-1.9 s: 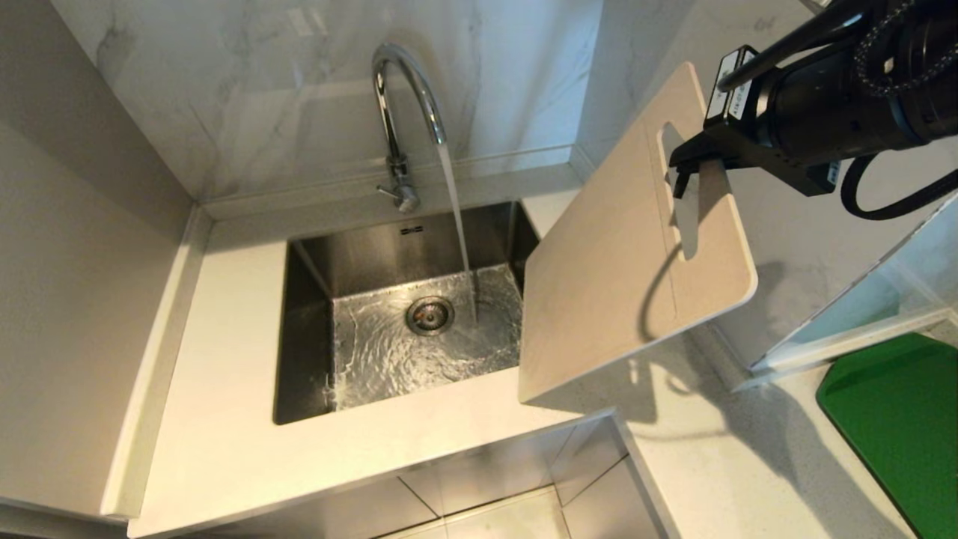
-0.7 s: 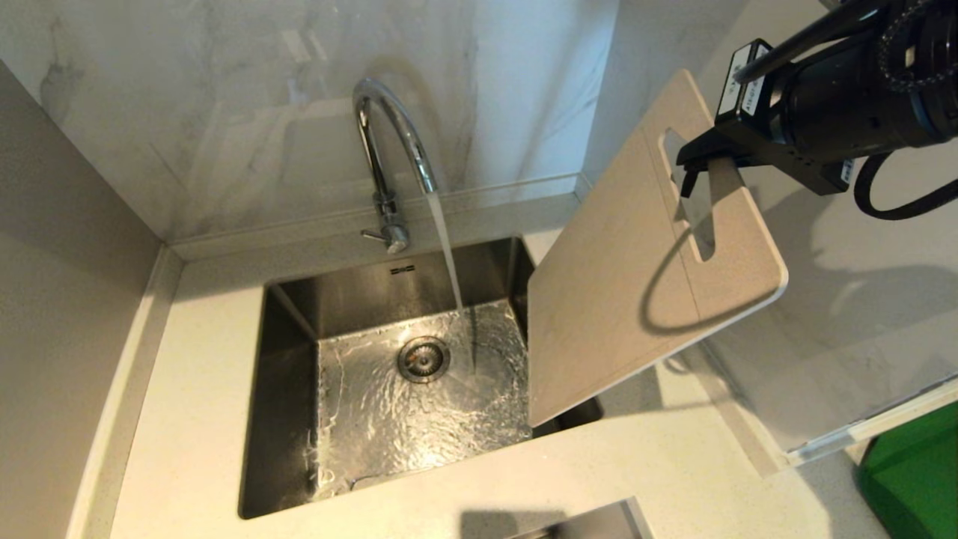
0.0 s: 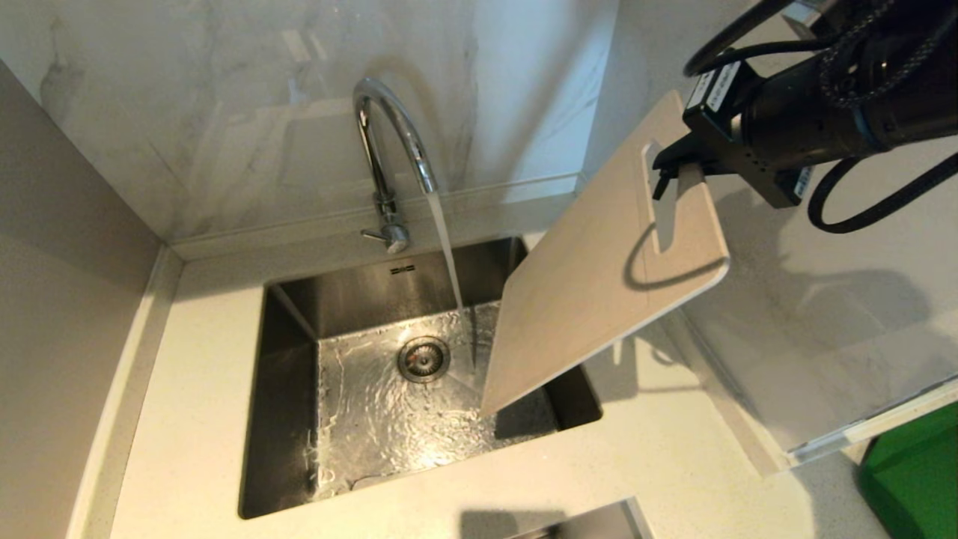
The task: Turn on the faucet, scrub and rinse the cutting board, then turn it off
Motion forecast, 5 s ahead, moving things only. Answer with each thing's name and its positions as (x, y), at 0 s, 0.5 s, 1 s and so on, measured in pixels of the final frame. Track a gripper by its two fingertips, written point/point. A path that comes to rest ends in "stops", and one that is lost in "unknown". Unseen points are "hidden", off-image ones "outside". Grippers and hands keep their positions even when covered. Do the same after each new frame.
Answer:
beige cutting board: (600, 265) (531, 276) (515, 280) (503, 284) (518, 282) (556, 274) (578, 269) (591, 267) (603, 261) (605, 257) (605, 253)
robot's left gripper: outside outside outside outside outside outside outside outside outside (151, 320)/(152, 321) (398, 243)/(399, 242)
robot's right gripper: (660, 165)/(664, 168) (586, 187)/(590, 190) (548, 192)/(551, 195) (547, 206)/(549, 209) (575, 210)/(578, 213) (622, 193)/(626, 196) (634, 188)/(638, 191) (646, 183)/(651, 187) (658, 171)/(663, 175) (669, 157)/(673, 162) (661, 148)/(665, 153)

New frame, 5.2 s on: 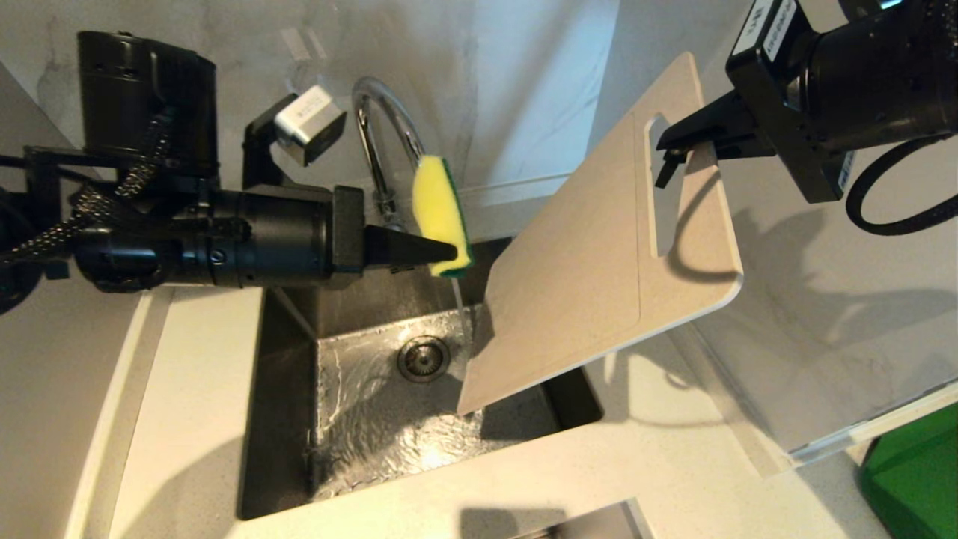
beige cutting board: (605, 252) (604, 249) (623, 250) (621, 245) (611, 237) (607, 244) (626, 246) (634, 250) (612, 253) (611, 264) (626, 286)
yellow and green sponge: (440, 217) (511, 251) (545, 281) (497, 344) (461, 376) (500, 238) (551, 226) (531, 284) (460, 339) (376, 342) (331, 325)
robot's left gripper: (454, 264)/(455, 264) (524, 296)/(525, 296) (555, 324)/(557, 324) (505, 380)/(506, 380) (468, 411)/(469, 411) (511, 278)/(512, 278) (561, 265)/(562, 264) (539, 319)/(541, 319) (465, 380)/(466, 380) (385, 378)/(386, 378) (341, 362)/(342, 362)
robot's right gripper: (663, 145)/(668, 150) (665, 141)/(669, 147) (667, 139)/(671, 145) (665, 133)/(670, 138) (664, 132)/(668, 138) (666, 135)/(670, 141) (669, 134)/(673, 140) (668, 132)/(672, 138) (667, 134)/(671, 141) (668, 153)/(673, 159) (678, 172)/(684, 177)

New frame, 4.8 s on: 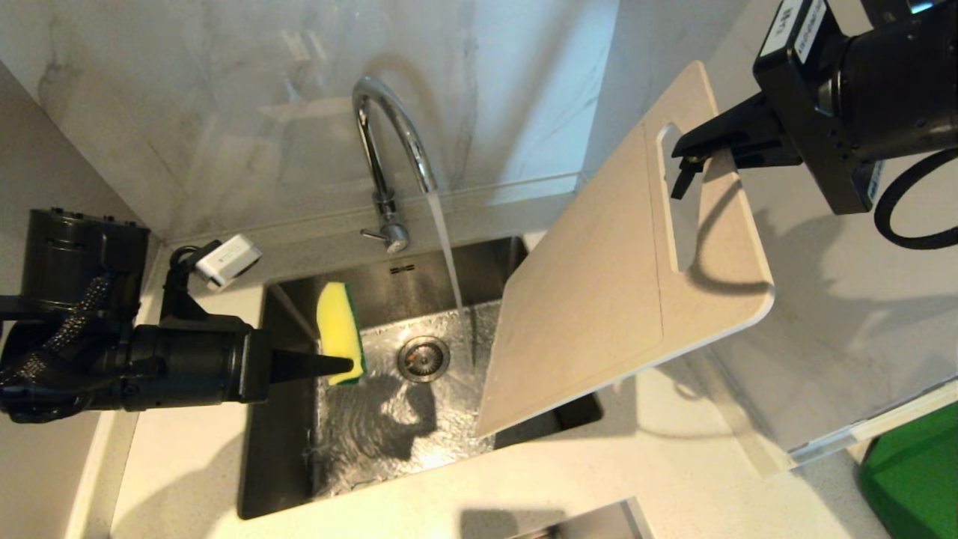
beige cutting board: (624, 266) (626, 315) (594, 362) (598, 377) (615, 381) (624, 299) (542, 256) (504, 253) (507, 262) (574, 281) (615, 298)
yellow and green sponge: (340, 334) (319, 311) (296, 283) (289, 277) (287, 284) (286, 306) (283, 316) (276, 313) (269, 308) (247, 294) (235, 270)
robot's left gripper: (351, 373)/(352, 373) (332, 352)/(333, 352) (315, 326)/(316, 326) (307, 319)/(308, 319) (307, 323)/(308, 323) (304, 347)/(305, 347) (298, 357)/(299, 357) (291, 355)/(292, 355) (287, 351)/(288, 351) (270, 343)/(270, 342) (259, 313)/(259, 312)
robot's right gripper: (678, 152)/(683, 158) (671, 213)/(676, 217) (656, 270)/(661, 273) (685, 296)/(691, 298) (711, 322)/(716, 324) (665, 195)/(670, 198) (603, 159)/(606, 163) (568, 165)/(571, 169) (567, 181)/(570, 185) (622, 186)/(626, 190) (666, 211)/(671, 215)

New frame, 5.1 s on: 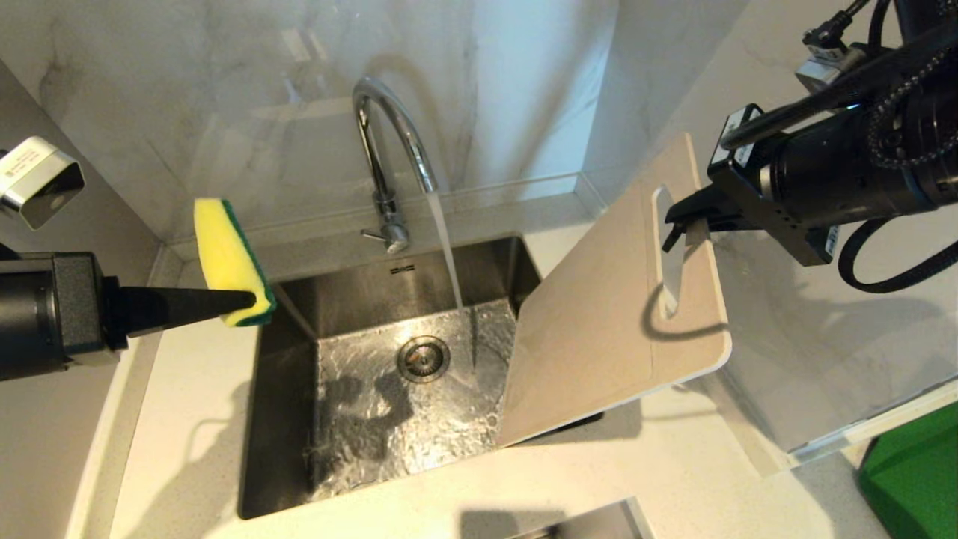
beige cutting board: (623, 302) (645, 336) (661, 373) (676, 381) (669, 347) (688, 299) (667, 301) (651, 316) (659, 360) (647, 403) (625, 435)
yellow and green sponge: (233, 262) (238, 266) (245, 265) (251, 271) (254, 276) (254, 278) (254, 281) (253, 286) (250, 289) (249, 297) (250, 304)
robot's left gripper: (259, 309)/(260, 309) (263, 309)/(264, 309) (270, 310)/(270, 310) (273, 317)/(274, 316) (277, 323)/(277, 323) (277, 323)/(278, 322) (276, 325)/(277, 324) (275, 331)/(275, 331) (272, 331)/(273, 330) (270, 343)/(271, 343) (270, 349)/(271, 349)
robot's right gripper: (673, 217)/(678, 221) (708, 280)/(713, 284) (749, 355)/(755, 358) (761, 421)/(767, 423) (757, 322)/(763, 325) (757, 206)/(763, 210) (732, 180)/(737, 186) (737, 193)/(742, 200) (739, 269)/(744, 275) (728, 311)/(734, 317) (748, 387)/(754, 390)

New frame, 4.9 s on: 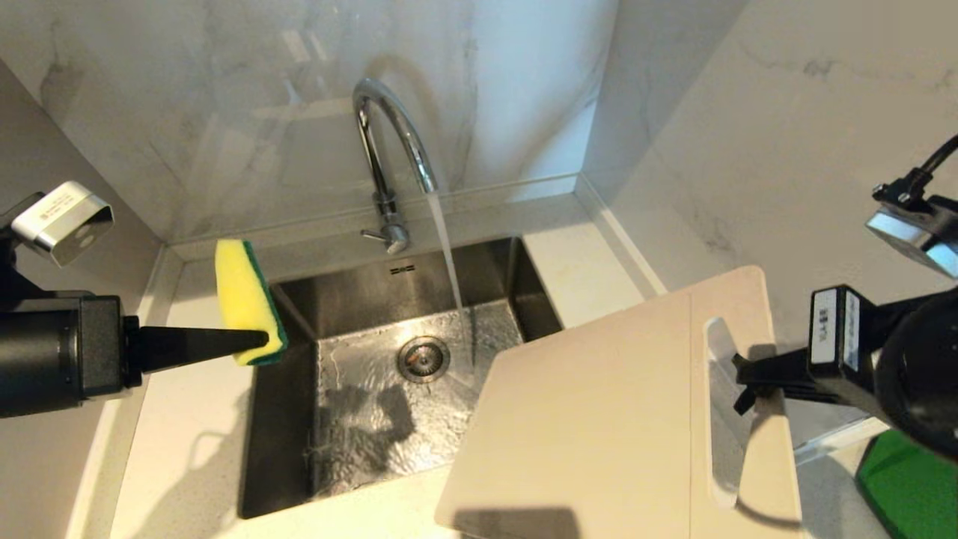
beige cutting board: (629, 431) (605, 461) (585, 482) (573, 479) (553, 469) (555, 455) stops
yellow and green sponge: (250, 302) (248, 314) (237, 329) (233, 333) (225, 348) (219, 360) (219, 367) (219, 370) (219, 369) (212, 366) (207, 367)
robot's left gripper: (270, 348)/(271, 347) (269, 360)/(270, 360) (258, 375)/(258, 375) (253, 380)/(254, 380) (247, 395)/(247, 395) (239, 407)/(240, 407) (238, 415)/(239, 415) (238, 418)/(238, 418) (239, 414)/(239, 415) (234, 411)/(234, 412) (229, 416)/(230, 416)
robot's right gripper: (745, 375)/(751, 378) (758, 447)/(765, 450) (749, 486)/(756, 488) (742, 482)/(749, 484) (713, 472)/(719, 474) (713, 460)/(720, 461) (700, 456)/(724, 460) (682, 446)/(738, 456) (666, 398)/(730, 416) (770, 339)/(773, 340) (911, 350)/(915, 351)

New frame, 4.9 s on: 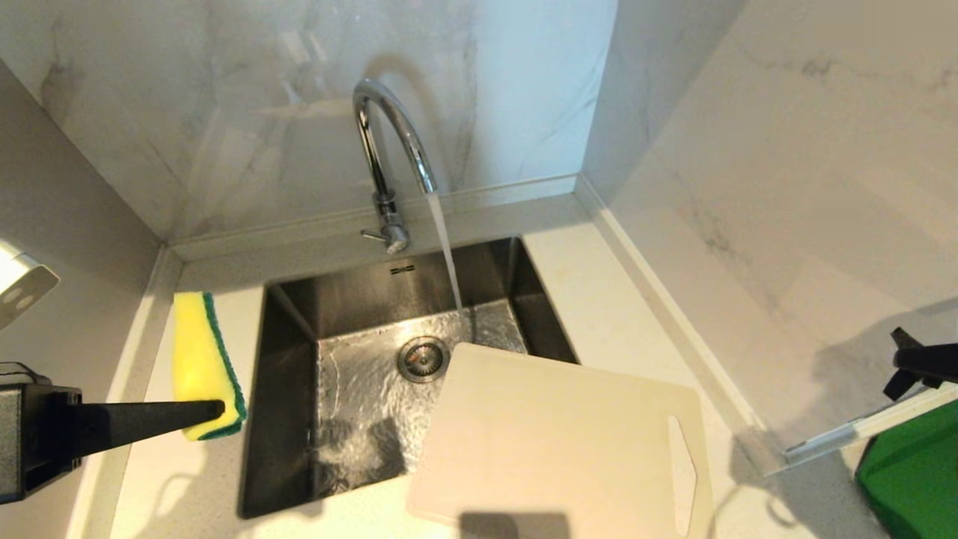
yellow and green sponge: (208, 367) (200, 367) (184, 373) (172, 391) (169, 390) (171, 384) (214, 374) (237, 378) (222, 372) (194, 367) (180, 363)
robot's left gripper: (230, 416)/(230, 416) (224, 417)/(224, 417) (210, 423)/(210, 424) (197, 444)/(197, 445) (194, 442)/(194, 442) (194, 435)/(194, 436) (230, 418)/(231, 418) (250, 423)/(251, 424) (227, 407)/(228, 407) (204, 396)/(205, 396) (190, 387)/(192, 387)
robot's right gripper: (899, 355)/(902, 356) outside outside outside outside outside stops

